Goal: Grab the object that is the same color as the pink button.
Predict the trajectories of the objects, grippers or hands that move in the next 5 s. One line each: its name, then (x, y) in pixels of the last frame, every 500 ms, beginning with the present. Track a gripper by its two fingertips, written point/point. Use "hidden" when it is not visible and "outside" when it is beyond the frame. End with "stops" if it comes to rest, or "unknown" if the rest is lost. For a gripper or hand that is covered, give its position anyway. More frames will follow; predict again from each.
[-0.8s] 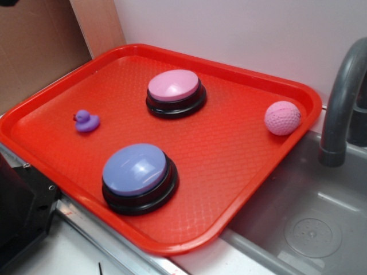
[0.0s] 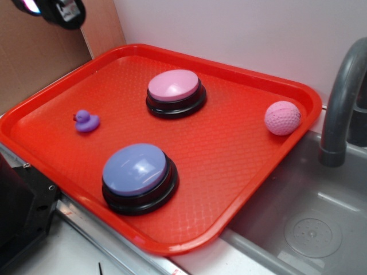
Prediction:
pink dimpled ball: (282, 118) (282, 118) (282, 118) (282, 118) (282, 118) (282, 118) (283, 118) (250, 93) (173, 60) (96, 44) (67, 45)
robot's right gripper: (58, 17)/(84, 27) (133, 52)/(157, 69) (134, 52)/(158, 69) (190, 82)/(212, 102) (235, 104)/(261, 126) (272, 122)/(302, 144) (285, 126)/(308, 142) (273, 111)/(288, 123) (188, 62)/(204, 71) (93, 48)/(112, 54) (66, 50)/(86, 56)

